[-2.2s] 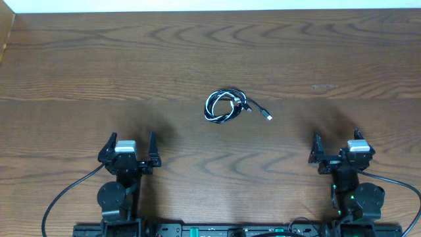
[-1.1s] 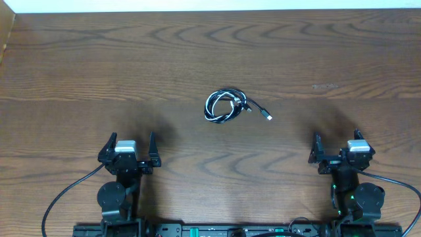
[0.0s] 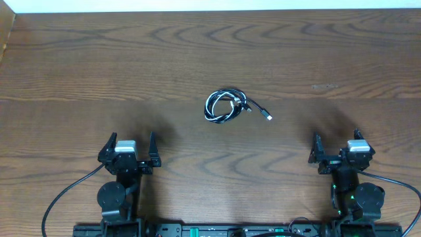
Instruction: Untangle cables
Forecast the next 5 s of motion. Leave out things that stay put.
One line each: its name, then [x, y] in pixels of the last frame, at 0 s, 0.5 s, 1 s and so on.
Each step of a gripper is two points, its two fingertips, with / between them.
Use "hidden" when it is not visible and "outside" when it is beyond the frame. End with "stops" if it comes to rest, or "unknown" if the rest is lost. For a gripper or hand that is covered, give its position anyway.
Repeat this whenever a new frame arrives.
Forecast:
robot's left gripper: [119, 133]/[153, 134] [119, 133]/[153, 134] [119, 133]/[153, 134] [123, 129]/[158, 133] [125, 83]/[162, 93] [165, 63]/[196, 77] [191, 79]/[219, 90] [202, 80]/[228, 88] [201, 99]/[223, 96] [199, 113]/[216, 108] [209, 121]/[221, 114]
robot's right gripper: [315, 132]/[352, 131] [315, 133]/[352, 131] [315, 132]/[352, 131] [322, 126]/[364, 123] [324, 119]/[366, 115] [310, 91]/[348, 81] [301, 81]/[333, 72] [293, 83]/[322, 75] [297, 78]/[320, 75] [296, 78]/[318, 77] [293, 80]/[314, 82]

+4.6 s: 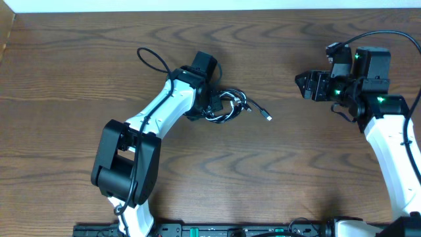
black cable: [230, 106] [230, 106] [230, 107] [229, 108] [237, 105] [252, 100] [256, 94] [263, 92] [258, 98] stops
white cable: [225, 105] [225, 105] [226, 105] [225, 107] [234, 103] [249, 95] [253, 90] [259, 88] [251, 97] stops
robot's left gripper: [202, 114]/[218, 108] [210, 123]/[222, 115] [210, 125]/[220, 117] [204, 125]/[213, 119] [216, 111]/[217, 111] [230, 87]/[231, 87] [238, 85]/[239, 85] [246, 81]/[246, 81] [232, 72]/[232, 72] [238, 87]/[240, 86] [242, 108]/[251, 109]
robot's right gripper: [296, 78]/[317, 78] [292, 81]/[313, 82] [290, 82]/[311, 83] [289, 83]/[311, 83] [289, 81]/[311, 82] [275, 81]/[297, 78] [258, 88]/[277, 84] [262, 94]/[280, 96] [268, 96]/[286, 99] stops

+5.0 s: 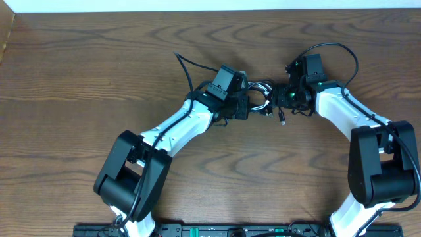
black cable: [258, 98] [262, 97] [262, 97] [261, 97] [261, 98] [258, 101] [238, 96] [233, 95] [235, 94] [240, 93] [240, 93]
white cable: [252, 97] [259, 95] [259, 95] [258, 95] [259, 95] [259, 97] [239, 92] [234, 91] [236, 90] [240, 89] [243, 91]
robot's left gripper: [242, 108]/[251, 109] [243, 111]/[257, 115] [237, 108]/[252, 110] [232, 107]/[245, 101] [241, 103]/[242, 102] [247, 92]/[248, 92] [277, 81]/[278, 81] [227, 87]/[236, 82] [220, 98]/[228, 93] [231, 104]/[238, 100] [229, 100]/[230, 100]
robot's right gripper: [269, 97]/[286, 100] [268, 98]/[286, 101] [268, 98]/[286, 101] [268, 98]/[286, 101] [268, 99]/[287, 102] [268, 100]/[287, 103] [265, 96]/[284, 99] [263, 95]/[281, 98] [263, 95]/[281, 98] [265, 97]/[283, 100] [260, 94]/[279, 95]

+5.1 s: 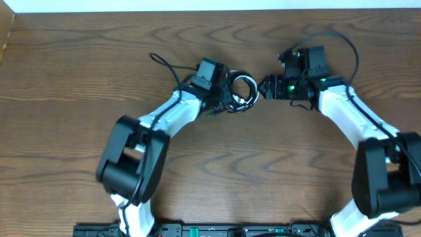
black cable: [240, 93] [236, 89] [237, 89] [236, 90] [235, 92] [235, 91] [236, 90] [239, 88] [247, 89] [247, 75] [251, 71]
white cable: [243, 92] [240, 90] [241, 89] [240, 90] [239, 92] [239, 91] [240, 89] [242, 87] [245, 86] [246, 75] [247, 70]
robot's left gripper: [227, 96]/[228, 96] [241, 78]/[242, 78] [225, 82]/[233, 80] [232, 90]/[239, 88] [225, 88]/[233, 87] [217, 94]/[225, 92] [222, 94]/[228, 93] [231, 82]/[232, 82] [245, 65]/[246, 65] [249, 46]/[250, 46] [250, 39]/[250, 39]
robot's right gripper: [258, 88]/[277, 88] [252, 82]/[269, 85] [255, 83]/[272, 87] [257, 86]/[274, 89] [258, 87]/[276, 91] [259, 88]/[277, 91] [258, 88]/[277, 92] [256, 82]/[274, 85] [252, 78]/[270, 81] [252, 74]/[269, 76] [251, 61]/[264, 62]

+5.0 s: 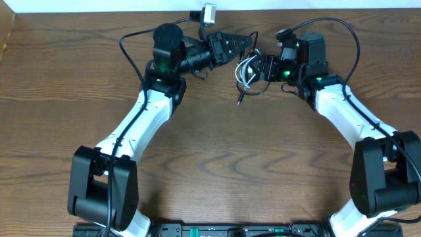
black cable: [251, 70] [256, 81] [265, 92] [300, 103] [274, 93] [260, 87] [258, 85] [259, 85] [255, 83] [242, 72] [238, 77]
white cable: [247, 70] [257, 80] [270, 90] [300, 95] [272, 87] [257, 77] [256, 75] [259, 75] [262, 71] [248, 62] [242, 67]
robot's left gripper: [250, 40]/[251, 39] [224, 56]/[225, 56] [188, 73]/[189, 72] [149, 74]/[150, 74] [166, 76]/[171, 74] [195, 67]/[211, 65] [227, 68]/[244, 70] [243, 68]/[256, 70] [243, 71]/[244, 71] [228, 62]/[229, 62] [225, 68]/[227, 68]
robot's right gripper: [250, 62]/[264, 62] [273, 73]/[273, 73] [287, 87]/[287, 87] [314, 92]/[314, 92] [278, 85]/[278, 85] [269, 68]/[269, 68] [269, 68]/[269, 68] [269, 69]/[269, 69] [293, 79]/[295, 80] [283, 65]/[299, 67] [256, 67]/[271, 65]

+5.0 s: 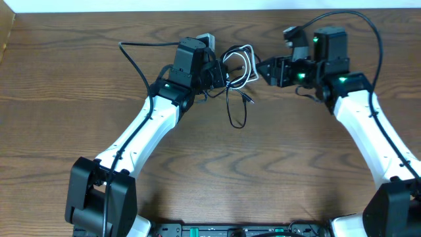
black cable: [237, 77] [235, 80] [233, 83] [232, 85] [230, 87] [228, 87] [226, 79] [217, 79] [219, 80] stops
white cable: [241, 68] [239, 71] [236, 75] [235, 78] [233, 81] [233, 82] [243, 75] [260, 75] [270, 77] [254, 72] [233, 65]
robot's left gripper: [225, 68]/[227, 68] [222, 73]/[223, 73] [220, 76]/[221, 76] [212, 79]/[213, 79] [211, 81]/[212, 80] [214, 81]/[215, 81] [211, 70]/[213, 70] [193, 61]/[195, 61] [195, 63]/[196, 62] [189, 61]/[190, 61] [211, 63]/[212, 63]
robot's right gripper: [255, 68]/[269, 65] [259, 68]/[272, 67] [251, 71]/[265, 68] [258, 69]/[274, 67] [243, 76]/[258, 72] [267, 85]/[283, 84] [295, 82]/[312, 85] [335, 90]/[352, 96] [347, 95]/[363, 103] [322, 88]/[342, 95] [275, 59]/[290, 54]

